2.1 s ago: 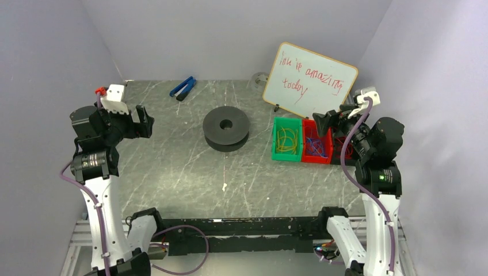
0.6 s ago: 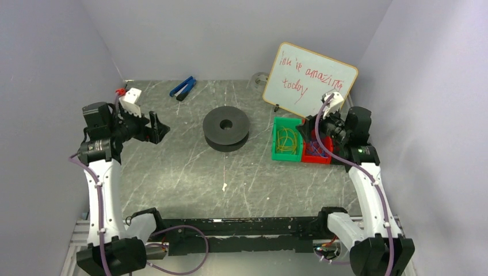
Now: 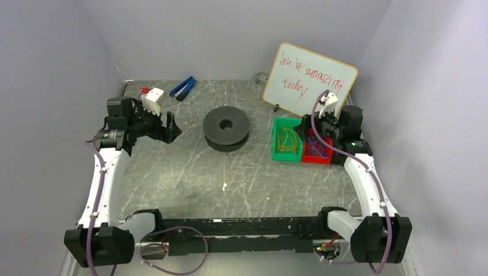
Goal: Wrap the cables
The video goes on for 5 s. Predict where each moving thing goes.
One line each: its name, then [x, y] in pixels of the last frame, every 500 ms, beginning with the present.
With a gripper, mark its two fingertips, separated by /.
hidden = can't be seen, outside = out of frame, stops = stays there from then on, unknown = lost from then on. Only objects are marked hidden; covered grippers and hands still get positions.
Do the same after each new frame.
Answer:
yellow cable: [287, 140] [287, 140] [287, 140] [287, 140] [287, 140] [287, 140] [288, 138] [292, 124] [296, 111] [297, 96] [289, 100]
robot's left gripper: [163, 124]/[182, 131] [176, 127]/[194, 137] [176, 128]/[193, 139] [170, 127]/[188, 137] [169, 126]/[187, 136] [169, 126]/[186, 136] [169, 126]/[187, 136] [169, 127]/[187, 136] [169, 127]/[187, 136] [169, 127]/[187, 136] [181, 112]/[197, 125]
robot's right gripper: [294, 128]/[311, 120] [285, 131]/[300, 126] [280, 123]/[290, 122] [277, 130]/[286, 129] [280, 130]/[288, 129] [284, 136]/[285, 136] [286, 126]/[286, 126] [292, 106]/[292, 106] [302, 81]/[302, 81] [317, 51]/[317, 51] [323, 33]/[323, 33]

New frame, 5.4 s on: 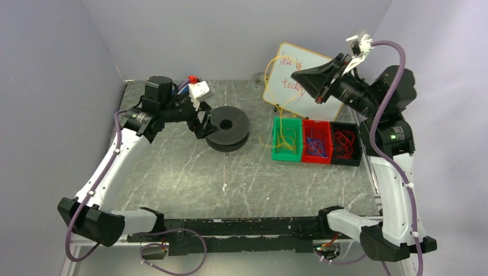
yellow cable: [281, 104] [273, 116] [271, 123] [270, 131] [271, 135] [271, 131] [271, 135] [272, 132] [272, 133] [273, 136] [273, 138]
robot's left gripper: [212, 110]/[221, 129] [236, 134]/[240, 150] [246, 125]/[250, 139] [247, 151]/[250, 160] [253, 155]/[254, 161] [254, 163]/[255, 168] [255, 170]/[255, 170] [256, 166]/[256, 170] [255, 164]/[256, 170] [257, 158]/[260, 163] [258, 153]/[261, 159]
robot's right gripper: [292, 73]/[292, 73] [276, 94]/[276, 94] [273, 108]/[273, 108] [275, 110]/[275, 110] [277, 110]/[277, 110] [277, 110]/[277, 110] [277, 111]/[277, 111] [278, 111]/[278, 111] [278, 112]/[278, 112] [279, 117]/[279, 117] [278, 118]/[278, 118]

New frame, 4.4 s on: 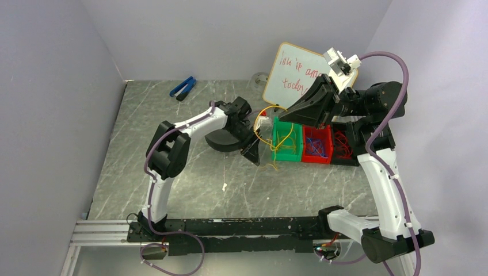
yellow cable: [273, 135] [273, 138] [272, 139] [273, 136] [275, 139] [277, 140] [262, 182] [249, 193] [237, 182] stops
robot's left gripper: [257, 159]/[259, 165] [259, 154]/[261, 160] [254, 153]/[254, 168] [256, 158]/[255, 172] [255, 160]/[254, 172] [257, 171]/[257, 174] [256, 170]/[256, 170] [241, 141]/[241, 141] [243, 126]/[243, 126] [245, 129]/[245, 129] [246, 129]/[246, 129]
robot's right gripper: [279, 117]/[279, 117] [278, 118]/[278, 118] [277, 117]/[277, 117] [278, 115]/[278, 115] [281, 118]/[281, 118] [282, 118]/[282, 118] [285, 119]/[284, 112] [269, 135]/[276, 118] [251, 126]/[254, 115] [249, 130]/[249, 121] [248, 129]/[248, 129]

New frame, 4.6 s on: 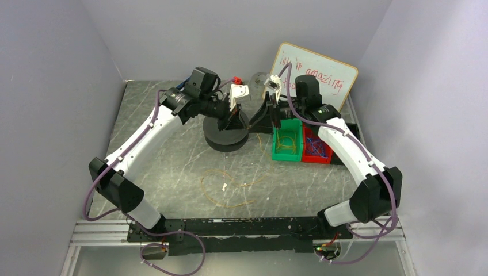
yellow cable: [236, 181] [239, 180] [241, 179] [243, 175] stops
dark grey spool: [226, 129] [226, 129] [226, 129] [226, 129] [226, 129] [226, 129] [226, 129] [232, 128] [242, 125] [247, 137] [246, 138]
robot's left gripper: [246, 129]/[246, 129] [246, 130]/[246, 130] [219, 105]/[220, 105] [203, 97]/[212, 101] [192, 122]/[201, 118] [199, 124]/[206, 119] [203, 128]/[208, 122] [214, 122]/[214, 121] [229, 115]/[230, 115] [241, 137]/[242, 137] [239, 135]/[240, 138]
robot's right gripper: [248, 130]/[249, 123] [248, 130]/[248, 130] [260, 125]/[260, 125] [264, 110]/[264, 110] [272, 104]/[272, 104] [274, 104]/[274, 104] [274, 104]/[274, 104] [274, 106]/[274, 106] [272, 109]/[272, 109] [271, 107]/[271, 107] [263, 118]/[263, 118]

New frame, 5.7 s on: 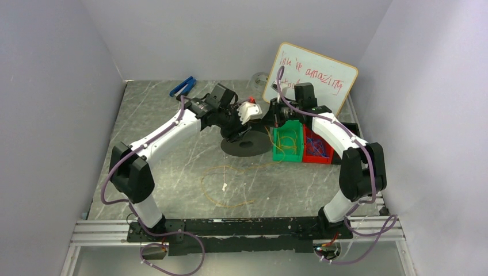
dark grey spool: [247, 137] [246, 136] [244, 136] [242, 136] [234, 132] [233, 133] [235, 133] [236, 132] stops
robot's left gripper: [238, 129]/[242, 140] [215, 103]/[225, 120] [208, 132]/[215, 144] [218, 130]/[222, 140] [220, 133]/[220, 133] [220, 129]/[220, 129] [220, 128]/[220, 128] [221, 123]/[221, 123] [222, 121]/[222, 121] stops
robot's right gripper: [259, 123]/[259, 123] [259, 124]/[259, 124] [259, 124]/[259, 124] [259, 124]/[259, 124] [261, 122]/[261, 122] [259, 102]/[259, 102] [249, 114]/[249, 114] [241, 115]/[241, 115] stops

